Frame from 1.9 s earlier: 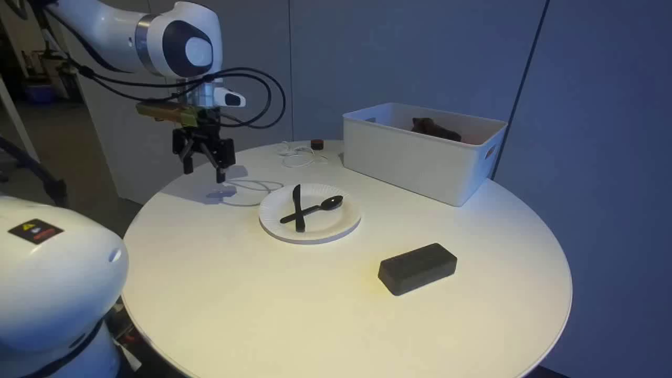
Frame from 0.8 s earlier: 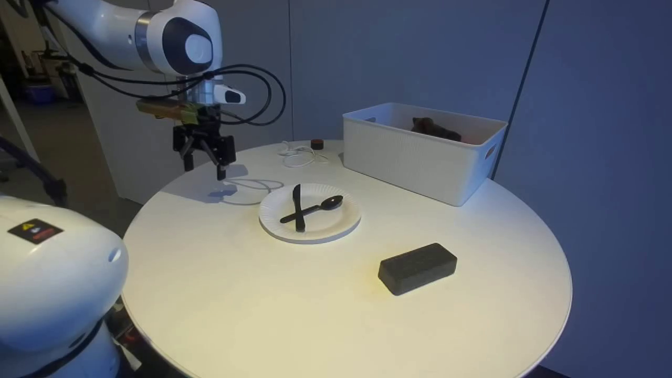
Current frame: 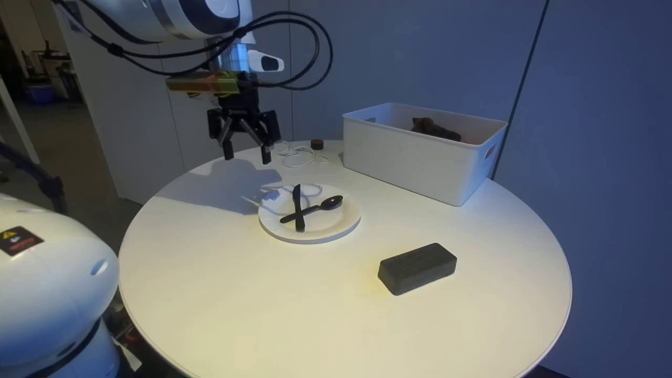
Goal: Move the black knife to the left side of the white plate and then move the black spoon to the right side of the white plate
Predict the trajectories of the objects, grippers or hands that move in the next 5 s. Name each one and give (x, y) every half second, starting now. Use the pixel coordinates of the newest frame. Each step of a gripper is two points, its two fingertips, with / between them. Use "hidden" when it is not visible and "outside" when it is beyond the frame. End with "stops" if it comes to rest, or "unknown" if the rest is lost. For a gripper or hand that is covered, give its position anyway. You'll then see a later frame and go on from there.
black plastic knife: (298, 208) (298, 208) (298, 208) (294, 207) (290, 206) (285, 207) (276, 185) (244, 176) (230, 179) (239, 187) (239, 187)
gripper: (267, 162)/(232, 159) (289, 176)/(247, 176) (303, 191)/(263, 193) (309, 201)/(272, 204) (293, 202)/(275, 203) (282, 204)/(275, 204) (279, 183)/(272, 184) (243, 170)/(236, 169) (241, 173)/(236, 172) (253, 171)/(235, 167) (276, 145)/(253, 137)

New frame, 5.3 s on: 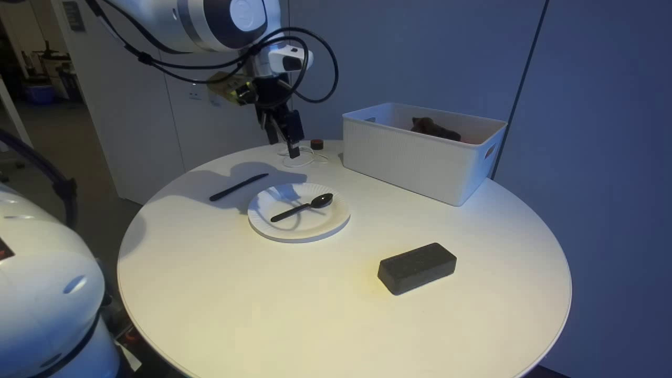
black plastic spoon: (303, 207) (303, 207) (303, 207) (303, 206) (305, 203) (305, 192) (305, 178) (325, 196) (344, 215) (351, 239) (354, 244)
gripper: (296, 157)/(276, 145) (299, 190)/(281, 175) (306, 208)/(289, 191) (318, 215)/(304, 199) (314, 207)/(309, 201) (311, 203)/(309, 200) (312, 168)/(309, 167) (337, 176)/(334, 175) (354, 221)/(351, 219) (365, 234)/(354, 227) (351, 181)/(326, 169)

